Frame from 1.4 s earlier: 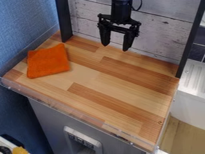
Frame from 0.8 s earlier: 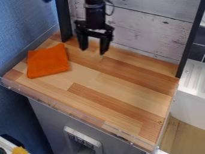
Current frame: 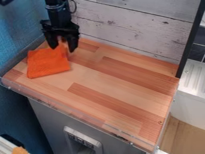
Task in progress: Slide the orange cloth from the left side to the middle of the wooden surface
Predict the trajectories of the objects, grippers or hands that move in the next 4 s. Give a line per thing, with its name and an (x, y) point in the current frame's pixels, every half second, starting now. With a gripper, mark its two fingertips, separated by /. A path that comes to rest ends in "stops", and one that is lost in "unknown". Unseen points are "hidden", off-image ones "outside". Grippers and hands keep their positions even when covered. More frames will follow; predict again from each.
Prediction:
orange cloth: (48, 61) (48, 61) (48, 61) (48, 61) (49, 60) (49, 60) (64, 61) (83, 64) (98, 72)
black robot gripper: (54, 49)/(71, 52) (44, 49)/(59, 52) (46, 48)/(49, 48) (45, 52)/(48, 52) (48, 57)/(51, 57) (51, 62)/(54, 62) (67, 65)/(70, 65) (85, 68)/(88, 69) (100, 76)/(103, 77)

